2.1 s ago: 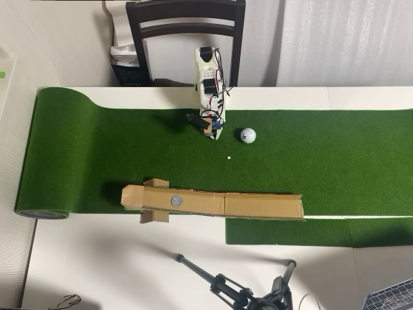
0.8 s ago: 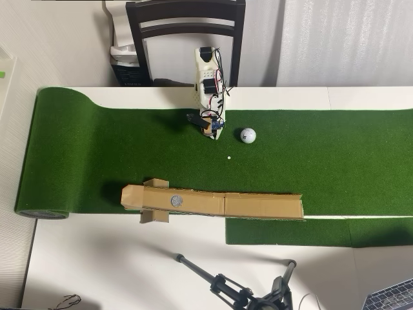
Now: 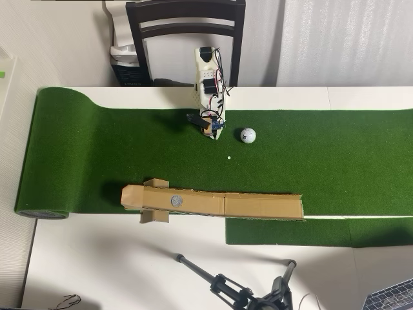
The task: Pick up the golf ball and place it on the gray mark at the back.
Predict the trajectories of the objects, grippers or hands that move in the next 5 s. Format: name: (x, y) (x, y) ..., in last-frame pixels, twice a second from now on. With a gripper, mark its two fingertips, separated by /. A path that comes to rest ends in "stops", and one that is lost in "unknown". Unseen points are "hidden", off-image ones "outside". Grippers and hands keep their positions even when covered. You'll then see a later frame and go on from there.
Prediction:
gripper: (214, 143)/(214, 143) (214, 143)/(214, 143) (214, 143)/(214, 143) (214, 143)/(214, 143) (214, 143)/(214, 143) (214, 143)/(214, 143) (214, 143)/(214, 143) (214, 143)/(214, 143) (214, 143)/(214, 143) (214, 146)/(215, 141) (217, 137)/(219, 130)

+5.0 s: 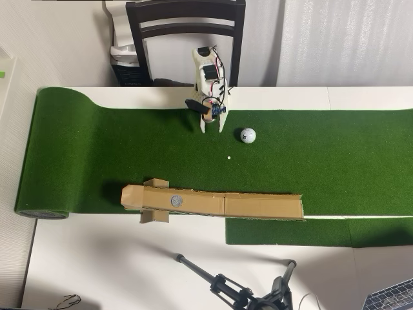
gripper: (217, 137)/(219, 130) (221, 132)/(223, 127) (229, 134)/(230, 129) (232, 137)/(233, 127) (243, 137)/(238, 123) (251, 136)/(244, 121) (260, 137)/(250, 121) (262, 135)/(251, 119) stops

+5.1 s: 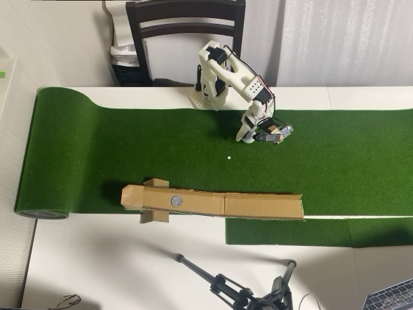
gripper: (262, 136)/(250, 119) (260, 136)/(248, 119) (261, 139)/(249, 122) (262, 139)/(250, 123) (260, 141)/(248, 123) (258, 140)/(247, 123) (258, 141)/(248, 125) (258, 141)/(248, 125) (257, 142)/(248, 127) (257, 142)/(249, 130) (257, 142)/(250, 131)

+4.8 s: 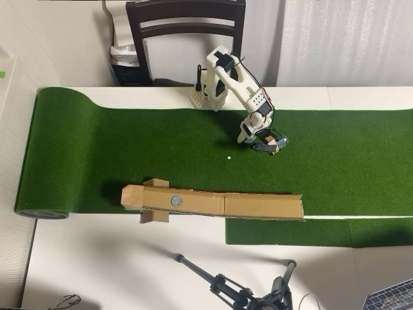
white golf ball: (248, 136) (248, 136) (244, 139) (231, 150) (209, 169) (199, 184) (193, 193) (187, 199) (183, 199) (175, 198) (175, 197)
gripper: (257, 142)/(250, 131) (255, 143)/(249, 132) (254, 146)/(251, 133) (239, 161)/(241, 147) (213, 179)/(218, 168) (202, 201)/(199, 192) (197, 204)/(192, 194) (191, 211)/(185, 201) (191, 211)/(183, 201) (176, 208)/(172, 198) (177, 207)/(173, 196)

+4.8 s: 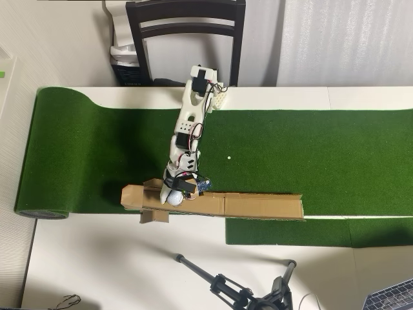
gripper: (177, 207)/(173, 197) (178, 206)/(173, 196) (178, 206)/(174, 195) (178, 206)/(174, 194) (178, 205)/(173, 192) (178, 205)/(173, 192) (179, 190)/(173, 178) (195, 147)/(190, 139) (202, 127)/(199, 123) (202, 139)/(201, 131) (213, 143)/(213, 133)

